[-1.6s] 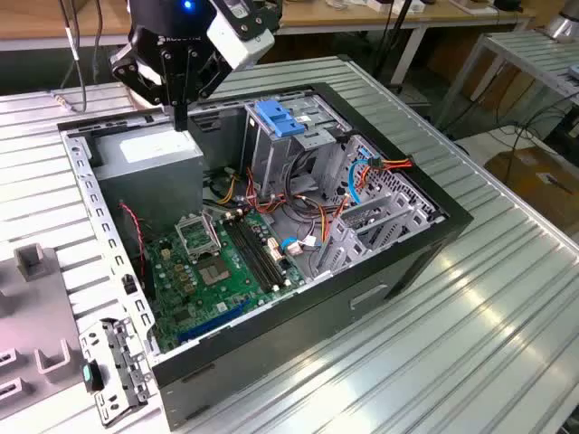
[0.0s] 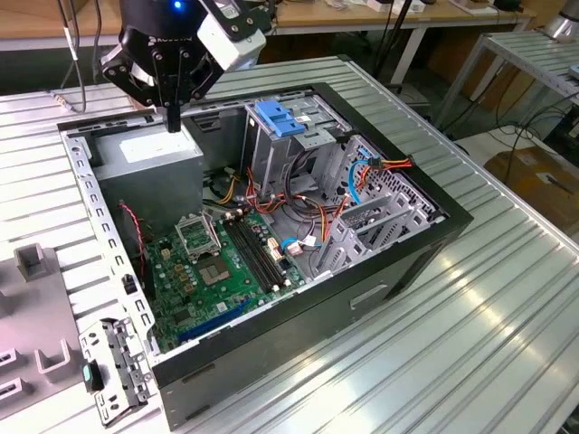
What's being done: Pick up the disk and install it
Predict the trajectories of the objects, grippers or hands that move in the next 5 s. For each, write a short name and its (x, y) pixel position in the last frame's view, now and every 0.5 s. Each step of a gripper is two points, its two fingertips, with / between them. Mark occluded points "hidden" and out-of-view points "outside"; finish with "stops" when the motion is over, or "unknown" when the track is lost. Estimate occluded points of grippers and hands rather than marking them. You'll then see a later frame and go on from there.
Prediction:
gripper: (176, 131)/(176, 131) (175, 131)/(174, 131) (173, 132)/(173, 132) (171, 132)/(171, 132) (170, 132)/(170, 132) (169, 133)/(168, 133) (167, 133)/(167, 133) (166, 133)/(166, 133) (165, 134)/(164, 134) stops

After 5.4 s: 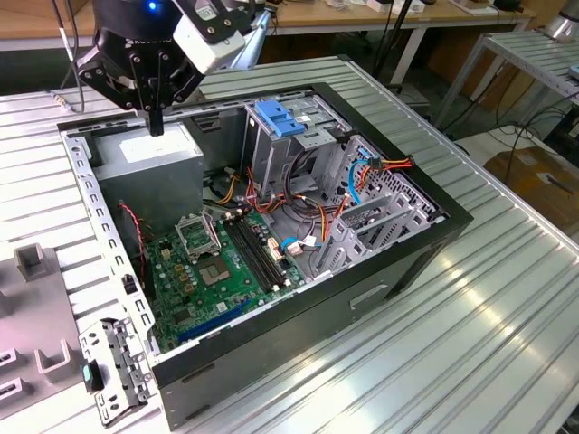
gripper: (160, 135)/(160, 135) (159, 135)/(158, 135) (157, 135)/(156, 135) (155, 136)/(154, 136) (153, 136)/(153, 136) (152, 136)/(151, 137) (150, 137)/(150, 137) (150, 137)/(149, 137) (144, 138)/(144, 138) (139, 139)/(138, 140) (134, 141)/(133, 141)

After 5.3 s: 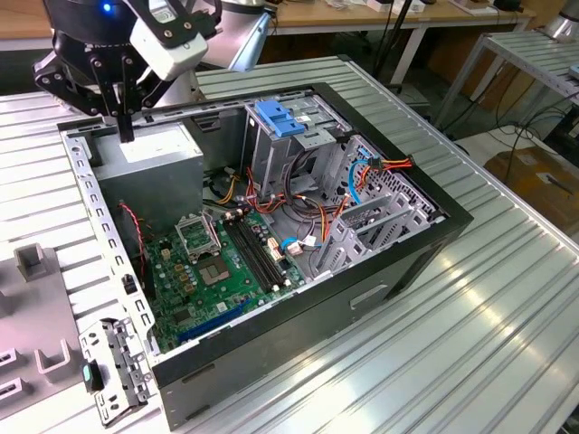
gripper: (131, 141)/(131, 141) (127, 142)/(127, 143) (123, 144)/(122, 144) (119, 145)/(119, 145) (114, 146)/(113, 146) (110, 147)/(110, 147) (106, 148)/(106, 148) (102, 149)/(102, 149) (97, 150)/(97, 150) (93, 152)/(92, 152) (89, 153)/(88, 153)

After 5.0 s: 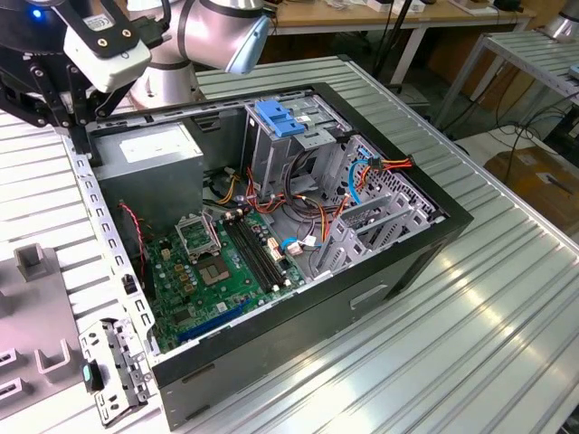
gripper: (89, 153)/(88, 153) (85, 154)/(84, 154) (80, 155)/(80, 155) (76, 156)/(76, 157) (72, 158)/(71, 158) (67, 159)/(67, 159) (63, 160)/(63, 160) (59, 161)/(59, 161) (55, 162)/(54, 162) (50, 164)/(49, 164) (45, 165)/(44, 165)

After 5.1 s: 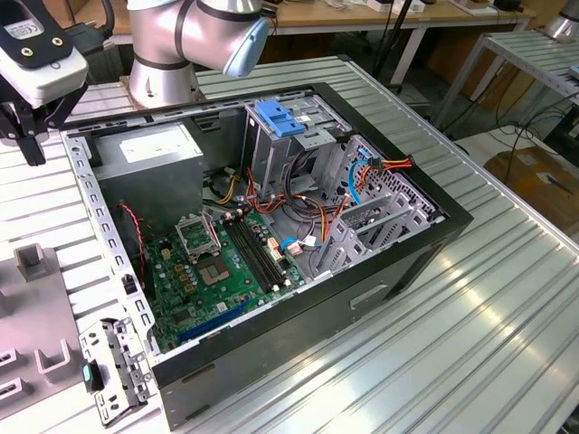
gripper: (44, 165)/(43, 165) (39, 166)/(38, 166) (37, 167)/(36, 167) (36, 167)/(36, 167) (21, 169)/(21, 170) outside outside outside outside outside outside

